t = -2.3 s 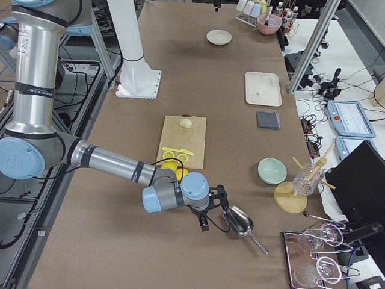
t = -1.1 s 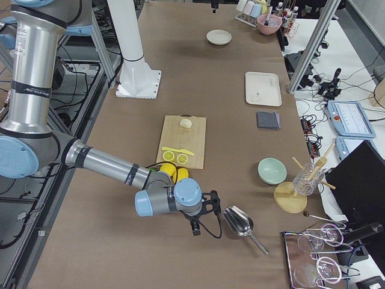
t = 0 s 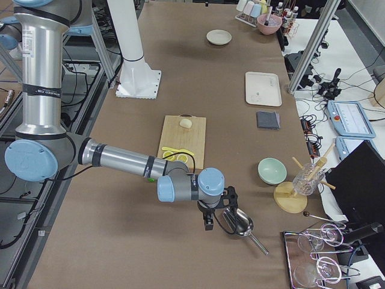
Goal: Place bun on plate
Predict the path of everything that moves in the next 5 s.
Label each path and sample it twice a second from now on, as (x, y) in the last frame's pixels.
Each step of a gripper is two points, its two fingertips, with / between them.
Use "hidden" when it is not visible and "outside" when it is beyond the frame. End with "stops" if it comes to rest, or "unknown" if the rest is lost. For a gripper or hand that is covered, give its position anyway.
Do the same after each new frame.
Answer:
robot's left gripper: (209, 0)/(206, 5) outside/(206, 4) outside/(207, 3) outside/(207, 1) outside outside outside outside outside outside (217, 1)/(216, 6)
robot's right gripper: (205, 203)/(207, 224) (202, 204)/(205, 225) (201, 194)/(204, 215) (205, 190)/(208, 210) (210, 186)/(213, 207) (212, 186)/(215, 206) (210, 187)/(213, 207) stops

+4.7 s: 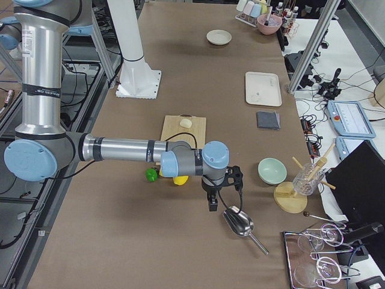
cream round plate: (219, 37) (219, 37) (219, 37) (219, 37) (221, 38) (222, 38) (223, 51) (216, 69) (209, 81) (205, 84) (203, 85)
robot's left gripper: outside (219, 9)/(218, 14) (219, 24)/(219, 29) (218, 27)/(218, 31) (218, 30)/(218, 31) (220, 30)/(220, 31) (219, 43)/(220, 43) (210, 65)/(210, 66) (205, 73)/(205, 73) (201, 76)/(201, 76) (199, 77)/(199, 77)
robot's right gripper: (209, 187)/(211, 207) (209, 187)/(211, 207) (208, 187)/(210, 208) (208, 187)/(211, 208) (208, 187)/(211, 207) (211, 178)/(214, 198) (211, 143)/(211, 161) (202, 120)/(199, 135) (196, 112)/(192, 125) (192, 111)/(187, 123) (188, 115)/(183, 126)

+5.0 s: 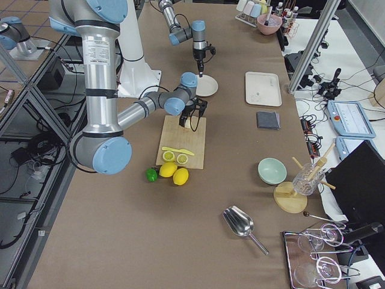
pale bun: (186, 123) (186, 123) (186, 123) (191, 108) (195, 93) (199, 83) (202, 79) (201, 82) (201, 85) stops
robot's left gripper: (199, 77)/(199, 77) (199, 77)/(199, 77) (199, 76)/(199, 77) (199, 69)/(201, 73) (202, 58)/(204, 61) (204, 49)/(204, 53) (204, 48)/(205, 51) (204, 47)/(205, 50) (205, 47)/(205, 50) (207, 43)/(207, 47) (211, 26)/(210, 30)
robot's right gripper: (188, 115)/(183, 126) (186, 117)/(182, 127) (186, 120)/(183, 126) (188, 118)/(187, 120) (194, 103)/(194, 105) (200, 79)/(200, 81) (202, 79)/(202, 80) (199, 84)/(199, 86) (198, 86)/(198, 89) (201, 81)/(201, 90) (211, 103)/(213, 114)

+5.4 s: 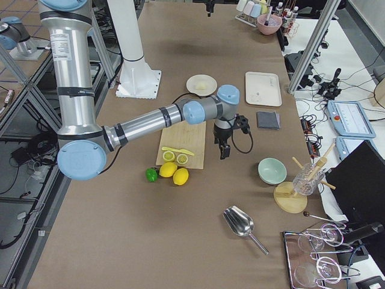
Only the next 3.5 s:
robot's left gripper: (211, 12)/(208, 16) (210, 6)/(207, 10) outside/(209, 4) outside/(207, 1) outside/(205, 5) stops
robot's right gripper: (216, 145)/(222, 159) (209, 186)/(216, 205) (208, 193)/(215, 213) (210, 190)/(217, 210) (213, 188)/(220, 208) stops

